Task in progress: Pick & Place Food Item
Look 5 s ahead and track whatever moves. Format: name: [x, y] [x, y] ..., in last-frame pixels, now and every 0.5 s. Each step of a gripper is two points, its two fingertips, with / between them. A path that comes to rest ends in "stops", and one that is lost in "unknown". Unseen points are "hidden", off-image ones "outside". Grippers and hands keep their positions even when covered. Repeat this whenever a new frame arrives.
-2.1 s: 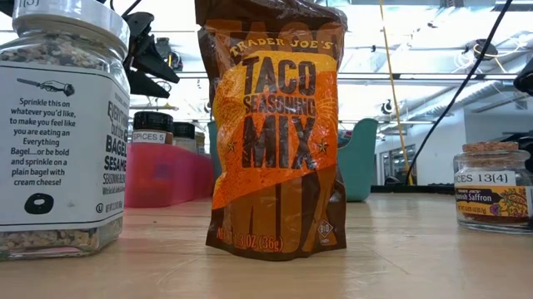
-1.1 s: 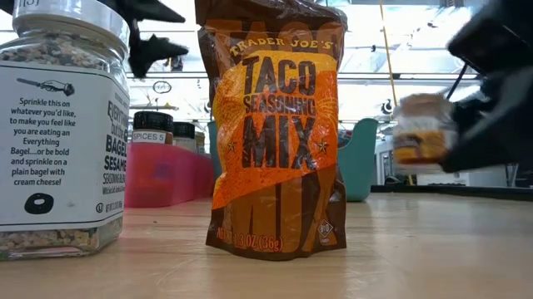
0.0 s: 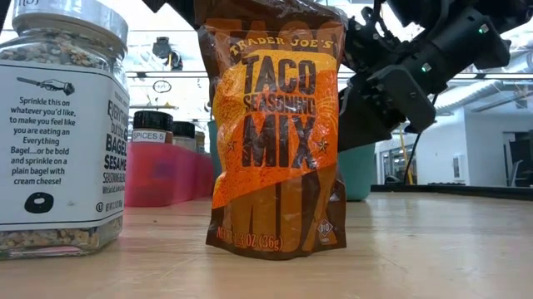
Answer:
pink plastic spice bin: [117, 174] [117, 174] [117, 174] [117, 174] [117, 174] [117, 174] [117, 174] [113, 174] [106, 174] stops
robot's left gripper: [317, 107]/[321, 105] [313, 121]/[316, 121] [315, 121]/[317, 120] [291, 60]/[293, 55] [196, 86]/[201, 83] [163, 145]/[171, 142] [169, 169]/[177, 167] [166, 175]/[181, 174] [173, 170]/[191, 164] [173, 168]/[190, 165] [178, 152]/[193, 144]
robot's right gripper: [319, 148]/[317, 144] [315, 143]/[314, 140] [314, 139]/[312, 137] [329, 142]/[324, 140] [345, 115]/[339, 119] [338, 105]/[333, 112] [337, 104]/[333, 111] [337, 104]/[333, 111] [338, 105]/[333, 112] [343, 104]/[337, 111] [377, 80]/[357, 95]

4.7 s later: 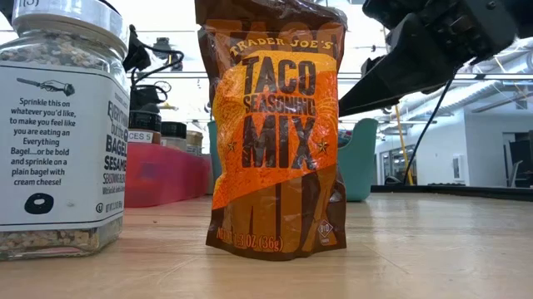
orange taco seasoning pouch: [275, 129] [275, 129] [275, 129] [277, 126] [287, 91] [305, 25] [307, 44] [308, 54] [306, 52] [261, 42] [180, 57]
robot's left gripper: [174, 167]/[190, 163] [181, 138]/[193, 125] [193, 85]/[192, 59] [194, 70]/[189, 41] [194, 70]/[190, 38] [216, 72]/[206, 34] [262, 43]/[248, 5] [307, 52]/[302, 29] [306, 45]/[304, 36] [271, 20]/[271, 20] [186, 51]/[186, 51]
robot's right gripper: [351, 100]/[342, 109] [399, 78]/[373, 101] [389, 179]/[349, 181] [346, 186]/[311, 193] [323, 159]/[320, 159] [327, 46]/[325, 47] [327, 94]/[327, 95] [329, 93]/[328, 94] [328, 91]/[327, 92] [351, 93]/[345, 98] [360, 87]/[351, 93]

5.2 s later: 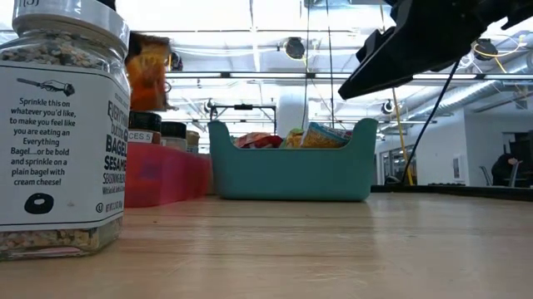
robot's left gripper: [163, 64]/[163, 64] [140, 116]/[140, 116] [143, 129]/[144, 129] [146, 145]/[147, 145] [141, 150]/[148, 152] [136, 146]/[154, 145] [168, 118]/[181, 108] [172, 80]/[159, 53] [110, 32]/outside [83, 76]/outside [89, 102]/outside
robot's right gripper: [359, 85]/[350, 91] [354, 78]/[347, 85] [353, 76]/[345, 83] [352, 75]/[345, 82] [352, 75]/[345, 82] [350, 70]/[343, 78] outside/[306, 13] [320, 5]/[306, 24] [321, 10]/[308, 29] stops

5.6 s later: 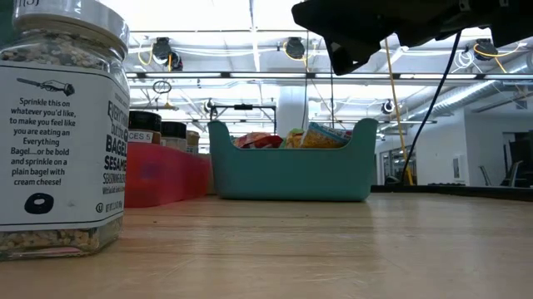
white-labelled bagel seasoning jar: [58, 130] [58, 130] [58, 130] [58, 130] [58, 130] [58, 130] [58, 130] [58, 130] [47, 130] [32, 130] [28, 130]
green food packet: [21, 37] [112, 62] hidden hidden hidden hidden hidden hidden hidden hidden hidden
robot's left gripper: [119, 45]/[75, 11] [137, 10]/outside [147, 99]/[151, 89] [144, 134]/[153, 127] [145, 137]/[154, 133] [144, 149]/[153, 146] [147, 144]/[161, 137] [168, 110]/[173, 95] [171, 95]/[172, 76] [172, 92]/[173, 72] [173, 59]/[149, 24]
robot's right gripper: [324, 10]/[309, 28] [324, 10]/[309, 28] [324, 10]/[309, 28] [324, 10]/[309, 28] [324, 10]/[309, 28] [324, 10]/[309, 28] [322, 9]/[307, 27] [262, 58]/[242, 86] [159, 145]/[172, 159] [137, 125]/[155, 144] [143, 137]/[161, 146]

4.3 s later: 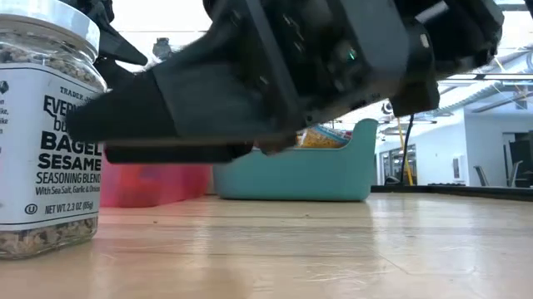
white-labelled bagel seasoning jar: [35, 130] [28, 130] [28, 130] [28, 130] [22, 126] [52, 94] [120, 19] [118, 87] [114, 155] stops
robot's left gripper: [171, 94]/[172, 75] [172, 98]/[171, 74] [159, 53]/[108, 10] [166, 44]/[85, 0] [150, 112]/[67, 92] [162, 87]/[114, 70] [158, 0]/outside [145, 85]/[148, 76] [144, 141]/[150, 136] [145, 144]/[155, 133] [161, 96]/[152, 76]
robot's right gripper: [157, 139]/[165, 157] [140, 135]/[161, 148] [173, 136]/[181, 142] [258, 85]/[247, 109] [263, 57]/[246, 88] stops

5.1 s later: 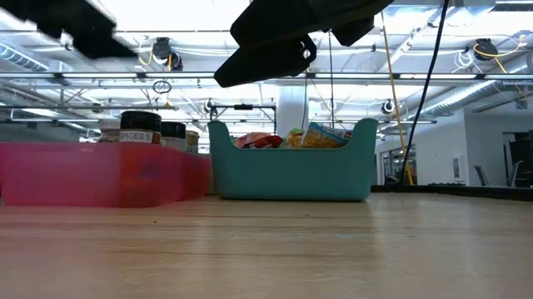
robot's left gripper: [163, 71]/[147, 50] [155, 26]/[131, 3] [139, 9]/outside [133, 25]/outside [137, 46]/[94, 15] [145, 79]/[104, 56] [148, 82]/[112, 59] [148, 85]/[111, 65] [148, 85]/[112, 65] [149, 84]/[116, 64] [154, 82]/[127, 63]
robot's right gripper: [264, 59]/[247, 89] [270, 67]/[251, 95] [264, 58]/[249, 90] outside/[277, 30] outside outside [435, 52]/[405, 76] [428, 73]/[406, 88] [442, 79]/[418, 93] [444, 78]/[419, 91] [444, 85]/[419, 96]

